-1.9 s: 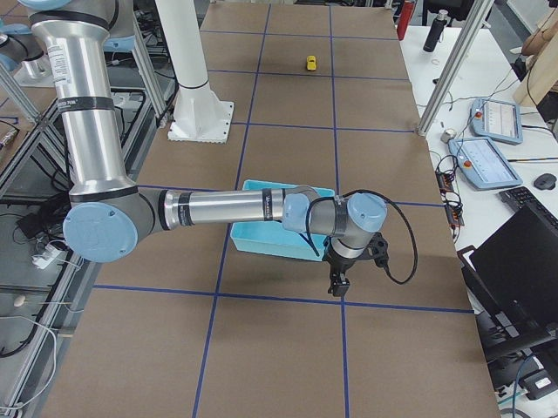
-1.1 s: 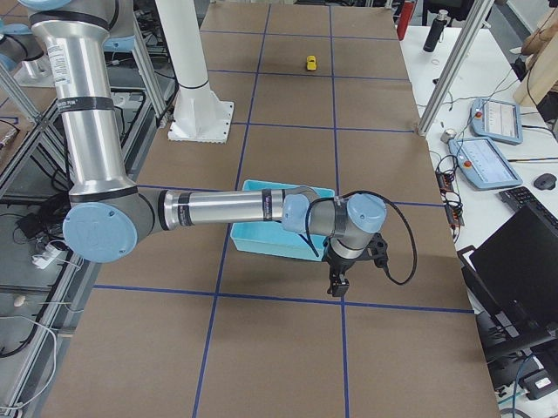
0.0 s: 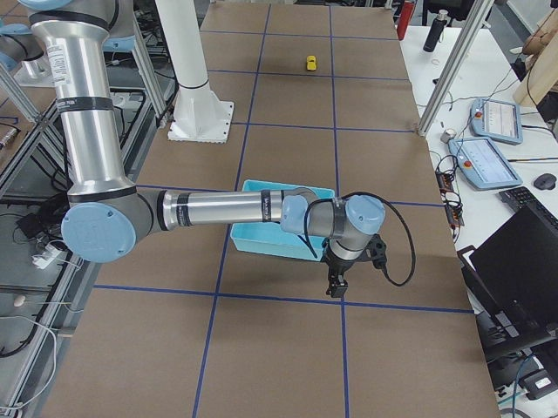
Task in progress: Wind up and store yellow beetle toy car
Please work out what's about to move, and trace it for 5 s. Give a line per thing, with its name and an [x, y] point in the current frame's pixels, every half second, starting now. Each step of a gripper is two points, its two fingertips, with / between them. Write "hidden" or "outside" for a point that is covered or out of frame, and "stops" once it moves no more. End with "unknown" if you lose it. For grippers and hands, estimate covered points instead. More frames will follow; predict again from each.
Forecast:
robot's left gripper: outside outside/[327, 5] [331, 17]/[321, 23] [326, 32]/[310, 35] [324, 43]/[308, 44] [324, 52]/[307, 52] [322, 60]/[306, 59] [323, 63]/[307, 63] [321, 65]/[306, 64] [319, 67]/[304, 65] [316, 67]/[308, 66]

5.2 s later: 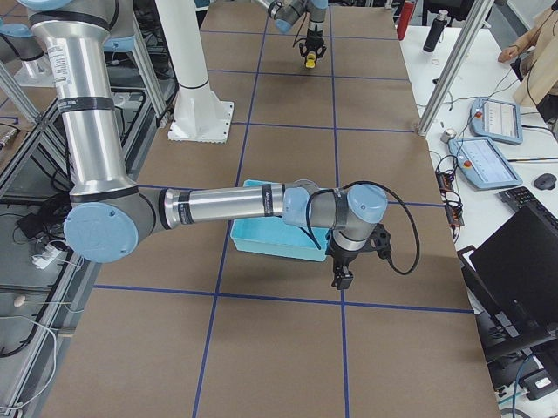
yellow beetle toy car: [310, 60] [310, 59] [310, 58] [310, 57] [310, 58] [310, 58] [310, 57] [309, 54] [309, 52] [307, 48] [305, 44]
robot's left gripper: [316, 66]/[307, 65] [314, 65]/[306, 64] [315, 66]/[306, 64] [316, 65]/[307, 64] [315, 66]/[307, 64] [316, 66]/[307, 65] [314, 66]/[306, 64] [313, 64]/[305, 63] [314, 59]/[306, 57] [312, 55]/[304, 53] [310, 51]/[302, 50]
robot's right gripper: [328, 256]/[335, 285] [329, 255]/[335, 284] [329, 253]/[336, 282] [331, 251]/[338, 280] [333, 249]/[341, 277] [335, 245]/[343, 274] stops

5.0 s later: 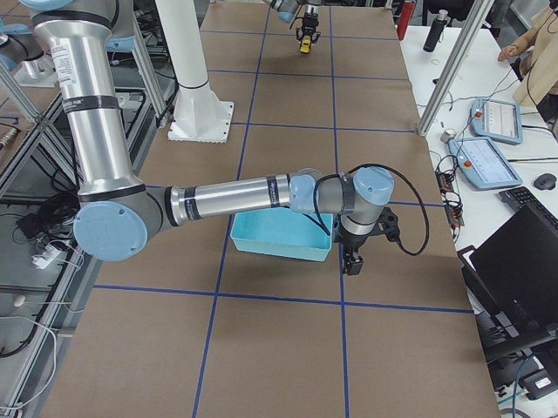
yellow beetle toy car: [305, 44] [304, 46] [290, 75] [275, 107] [265, 128] [257, 145] [251, 157] stops
robot's left gripper: [310, 51]/[302, 50] [311, 48]/[299, 46] [311, 46]/[297, 43] [314, 43]/[299, 40] [317, 42]/[302, 40] [319, 40]/[305, 39] [326, 41]/[315, 41] [335, 37]/[328, 40] [333, 21]/[329, 28] [324, 6]/[323, 14] outside/[312, 4]
robot's right gripper: [336, 243]/[345, 272] [336, 244]/[345, 272] [336, 244]/[345, 272] [336, 244]/[345, 272] [336, 244]/[345, 272] [336, 243]/[345, 272] [337, 227]/[345, 254] [328, 182]/[342, 203] [313, 147]/[329, 163] [285, 123]/[302, 136] [251, 121]/[268, 131]

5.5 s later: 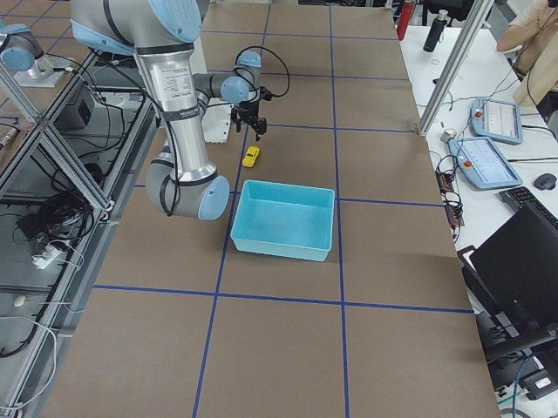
yellow beetle toy car: [251, 157] [251, 157] [251, 157] [251, 157] [251, 157] [249, 156] [248, 155] [252, 159] [258, 169] [262, 180] [267, 194]
robot's right gripper: [238, 138]/[256, 146] [239, 144]/[257, 151] [237, 146]/[255, 151] [240, 147]/[257, 152] [237, 149]/[255, 154] [239, 152]/[257, 157] [244, 155]/[255, 158] [252, 155]/[260, 159] [255, 167]/[265, 172] [256, 175]/[266, 179] [264, 192]/[275, 196]

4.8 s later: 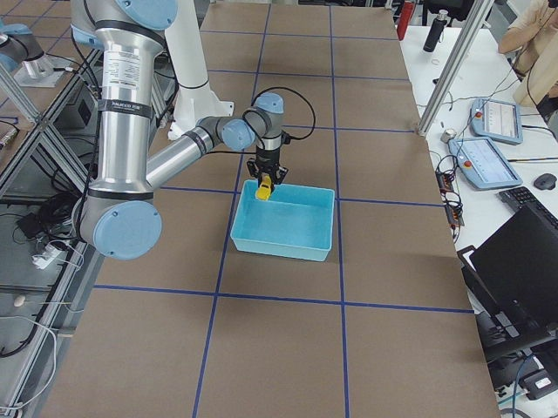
yellow beetle toy car: [264, 187] [274, 208] [275, 214] [276, 219] [277, 223] [278, 226] [278, 226] [278, 226] [278, 226] hidden hidden
robot's right gripper: [261, 187]/[272, 191] [269, 206]/[281, 210] [272, 218]/[283, 222] [272, 221]/[284, 224] [271, 219]/[283, 224] [265, 208]/[287, 217] [273, 213]/[296, 225] [267, 268]/[283, 295] [255, 303]/[254, 340] [286, 289]/[281, 323] [289, 285]/[281, 317]

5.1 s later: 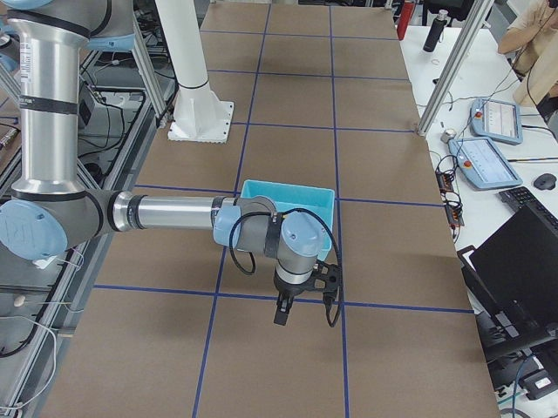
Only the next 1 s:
robot's right gripper: [288, 287]/[280, 318] [292, 285]/[285, 317] [299, 282]/[295, 315]

